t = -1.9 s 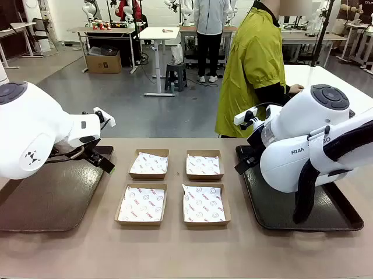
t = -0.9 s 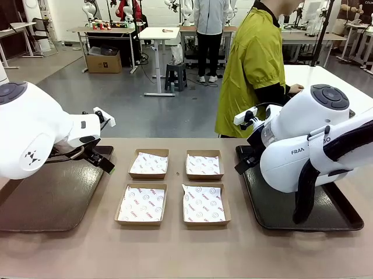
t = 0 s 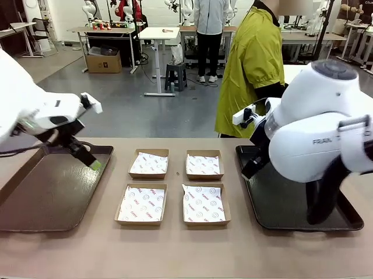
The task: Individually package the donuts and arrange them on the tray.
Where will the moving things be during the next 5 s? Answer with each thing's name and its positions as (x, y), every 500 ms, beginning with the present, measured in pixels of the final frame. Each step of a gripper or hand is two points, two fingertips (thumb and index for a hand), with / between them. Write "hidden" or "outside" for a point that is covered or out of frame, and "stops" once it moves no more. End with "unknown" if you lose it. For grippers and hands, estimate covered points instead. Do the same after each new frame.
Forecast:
chocolate sprinkle donut: hidden hidden hidden (266, 102) (224, 101) (191, 101) (176, 106) (171, 117) (167, 119) (164, 122) (163, 122)
red glazed donut: hidden hidden hidden (285, 100) (246, 101) (215, 103) (203, 108) (202, 119) (199, 121) (196, 123) (196, 122)
purple sprinkle donut: hidden hidden hidden (254, 94) (220, 92) (192, 92) (179, 97) (175, 104) (171, 107) (166, 109) (165, 109)
yellow glazed donut: hidden hidden hidden (272, 93) (240, 94) (214, 95) (204, 100) (203, 107) (199, 109) (195, 110) (194, 110)
small black serving tray: hidden hidden hidden (270, 101) (232, 101) (202, 101) (188, 107) (185, 117) (182, 118) (178, 120) (178, 120)
hand on the left: outside outside outside (242, 99)/(238, 103) (202, 94)/(199, 99) (170, 92)/(167, 96) (156, 98)/(152, 102) (148, 105)/(145, 109) (142, 108)/(139, 112) (137, 111)/(133, 116) (136, 112)/(132, 116)
hand on the right: outside outside outside (289, 94)/(294, 96) (258, 98)/(263, 101) (232, 101)/(237, 104) (223, 105)/(228, 109) (224, 113)/(230, 117) (221, 115)/(227, 118) (218, 116)/(224, 120) (217, 116)/(224, 119)
robot's left gripper: (95, 167)/(80, 153) (60, 165)/(45, 150) (67, 162)/(51, 151) (35, 131)/(26, 150) (7, 116)/(8, 145) outside outside stops
robot's right gripper: (266, 161)/(247, 178) (290, 152)/(271, 175) (283, 160)/(263, 177) (301, 158)/(296, 150) (334, 158)/(347, 135) (344, 165)/(352, 143) stops

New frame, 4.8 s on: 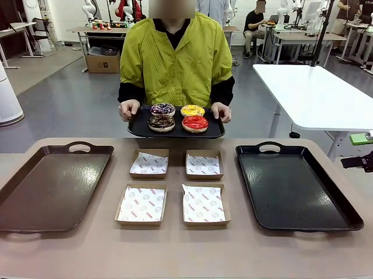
chocolate sprinkle donut: (161, 123) (166, 119) (171, 115) (175, 112) stops
red glazed donut: (195, 124) (198, 120) (202, 116) (205, 113) stops
purple sprinkle donut: (163, 110) (168, 107) (172, 103) (176, 100) stops
yellow glazed donut: (193, 111) (196, 108) (200, 104) (203, 102) stops
small black serving tray: (177, 121) (181, 118) (185, 114) (189, 111) stops
hand on the left: (133, 113)/(130, 117) (139, 110)/(136, 114) (146, 107)/(142, 111) (150, 105)/(147, 108) stops
hand on the right: (216, 117)/(223, 120) (219, 114)/(225, 117) (222, 111)/(228, 114) (224, 108)/(230, 111) stops
robot's left gripper: outside outside (26, 122)/(22, 146) (91, 163)/(68, 174) (115, 196)/(89, 197) (130, 202)/(105, 199) (132, 203)/(107, 198) (131, 203)/(106, 198) (133, 200)/(105, 197) (132, 201)/(117, 200) (129, 201)/(120, 200)

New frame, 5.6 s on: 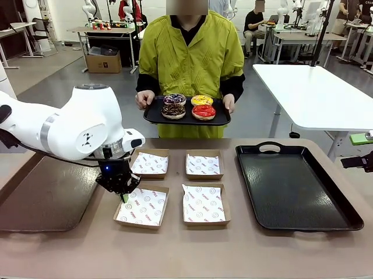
paper-lined cardboard box: (142, 206) (145, 166) (145, 146) (145, 137) (145, 138) (145, 138) (145, 139) (145, 139) (141, 136) (108, 130) (71, 141)
chocolate sprinkle donut: (173, 112) (176, 110) (175, 108) (173, 103) (167, 103) (156, 121) (147, 139) (150, 140) (147, 137) (116, 131) (80, 142)
red glazed donut: (203, 112) (206, 109) (206, 107) (205, 106) (206, 106) (209, 107) (211, 108) (204, 111) (198, 113) (199, 114) (202, 112)
purple sprinkle donut: (175, 100) (177, 98) (177, 96) (177, 96) (178, 96) (180, 98) (180, 100) (173, 102) (168, 104) (167, 104) (172, 103)
hand on the left: (149, 103)/(145, 108) (151, 100)/(146, 106) (168, 102)/(163, 109) (180, 101)/(174, 106) (176, 100)/(167, 102) (170, 116)/(159, 117) (159, 125)/(152, 131) (143, 105)/(141, 113) (140, 108)/(137, 112) (139, 110)/(136, 114) (144, 108)/(140, 112)
hand on the right: (227, 108)/(230, 111) (229, 106)/(233, 109) (228, 104)/(232, 107) (228, 103)/(232, 106) (229, 103)/(232, 106) (231, 102)/(234, 106) (232, 103)/(236, 106) (227, 107)/(231, 110) (221, 109)/(225, 113) (221, 110)/(226, 113) (225, 108)/(229, 112)
robot's left gripper: (125, 200)/(125, 200) (129, 161)/(129, 161) (125, 135)/(125, 135) (127, 131)/(127, 131) (127, 131)/(127, 131) (127, 131)/(127, 131) (127, 131)/(127, 131) (127, 131)/(127, 131) (126, 130)/(126, 130) (93, 112)/(92, 112) (42, 136)/(42, 136)
robot's right gripper: (343, 164)/(351, 141) (343, 164)/(351, 141) (343, 164)/(351, 141) (343, 164)/(351, 141) (344, 164)/(351, 141) (344, 164)/(351, 141) (344, 164)/(351, 141) (344, 164)/(351, 141) (343, 164)/(350, 141) (317, 154)/(309, 134) (274, 156)/(253, 143)

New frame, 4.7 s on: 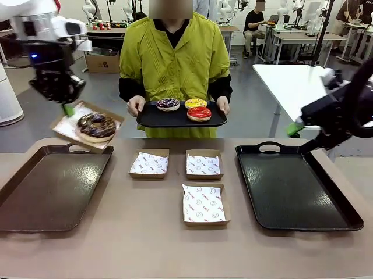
paper-lined cardboard box: (87, 127) (60, 151) (49, 162) (48, 162) (44, 169) (45, 175) (45, 181) (45, 187) (46, 193) (50, 196) (53, 201)
chocolate sprinkle donut: (96, 128) (69, 152) (59, 163) (57, 163) (54, 169) (54, 175) (54, 181) (53, 186) (55, 193) (59, 197) (61, 200)
red glazed donut: (199, 114) (204, 111) (208, 109) stops
purple sprinkle donut: (168, 105) (174, 101) (178, 99) stops
yellow glazed donut: (196, 104) (201, 102) (206, 100) stops
small black serving tray: (182, 114) (187, 111) (191, 109) stops
hand on the left: (140, 110)/(136, 115) (146, 106)/(143, 110) (151, 103)/(147, 107) stops
hand on the right: (222, 110)/(226, 113) (227, 107)/(231, 111) (231, 106)/(235, 110) (233, 105)/(237, 109) (232, 105)/(236, 109) (232, 105)/(236, 109) stops
robot's left gripper: (69, 116)/(68, 116) (31, 147)/(30, 147) (28, 154)/(27, 154) (27, 153)/(27, 153) (21, 164)/(20, 164) (24, 178)/(24, 178) (24, 177)/(23, 177) (23, 180)/(23, 180) (26, 184)/(26, 184) (31, 189)/(31, 189) (35, 193)/(35, 193)
robot's right gripper: (300, 152)/(285, 134) (265, 160)/(241, 149) (262, 162)/(237, 152) (261, 162)/(237, 152) (254, 173)/(226, 167) (242, 192)/(211, 191) (243, 193)/(212, 192) (245, 197)/(214, 198) (240, 205)/(210, 205) (239, 209)/(210, 208) (240, 209)/(211, 208)

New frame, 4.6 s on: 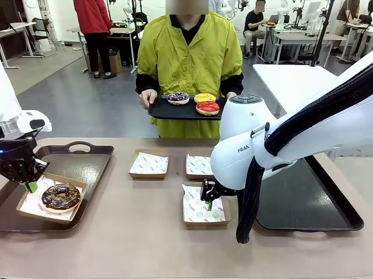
paper-lined cardboard box: (52, 198) (53, 201) (54, 205) stops
paper-lined cardboard box: (206, 204) (206, 204) (206, 204) (205, 204) (205, 205) (211, 177) (221, 147) (234, 137) stops
red glazed donut: (207, 108) (207, 108) (207, 108) (206, 108) (206, 109) (206, 108) (206, 106) (205, 106) (202, 105) (208, 109) (221, 119)
hand on the left: (151, 102)/(147, 107) (150, 102)/(147, 107) (150, 102)/(146, 106) (150, 102)/(146, 106) (149, 102)/(146, 106) (149, 100)/(145, 105) (157, 99)/(155, 103) (201, 100)/(210, 98) (206, 103)/(215, 102) (212, 107)/(222, 107) (225, 113)/(235, 116)
robot's left gripper: (32, 190)/(32, 190) (35, 193)/(35, 193) (48, 191)/(20, 191) (50, 190)/(17, 191) (50, 188)/(18, 190) (43, 154)/(24, 167) outside outside outside stops
robot's right gripper: (240, 209)/(210, 208) (240, 209)/(211, 208) (228, 210)/(221, 210) (227, 212)/(222, 211) (225, 211)/(225, 211) (231, 187)/(230, 187) (246, 143)/(245, 143) (255, 137)/(255, 137) stops

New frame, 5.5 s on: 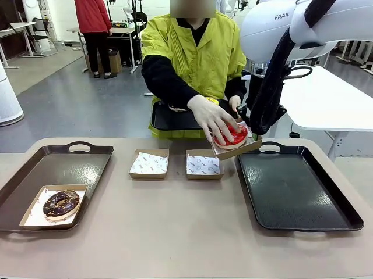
paper-lined cardboard box: (235, 138) (235, 138) (235, 138) (247, 147) (267, 162) (286, 177) (288, 183) stops
red glazed donut: (231, 137) (231, 137) (231, 137) (242, 146) (261, 161) (280, 176) (282, 182) stops
purple sprinkle donut: (180, 105) (182, 105) (175, 105) (172, 104) (174, 104) (176, 103) (179, 102) (181, 100) stops
yellow glazed donut: (208, 103) (209, 104) (203, 105) (200, 105) (202, 104) (204, 104) (207, 103) (208, 102) stops
small black serving tray: (194, 115) (195, 115) (188, 115) (185, 114) (188, 113) (191, 112) (193, 112) (194, 111) stops
hand on the left: (229, 126)/(240, 131) (176, 112)/(178, 117) (148, 111)/(144, 115) (146, 110)/(141, 113) (148, 109)/(144, 112) (151, 108)/(146, 112) (154, 106)/(149, 111) (155, 104)/(151, 108) (156, 103)/(152, 107) stops
hand on the right: (234, 109)/(238, 112) (235, 109)/(239, 112) (229, 110)/(233, 113) (226, 111)/(230, 114) (229, 110)/(232, 113) (231, 109)/(235, 112) (234, 110)/(238, 113) (235, 108)/(239, 111) stops
robot's left gripper: outside outside outside outside (24, 86)/(17, 111) (74, 103)/(58, 119) (101, 129)/(80, 137) (112, 144)/(92, 150) (111, 141)/(90, 146) (119, 140)/(97, 144) (136, 142)/(114, 143)
robot's right gripper: (256, 138)/(256, 138) (256, 138)/(256, 138) (256, 138)/(256, 138) (270, 143)/(270, 143) (313, 168)/(313, 168) (315, 182)/(314, 182) (310, 186)/(309, 186) stops

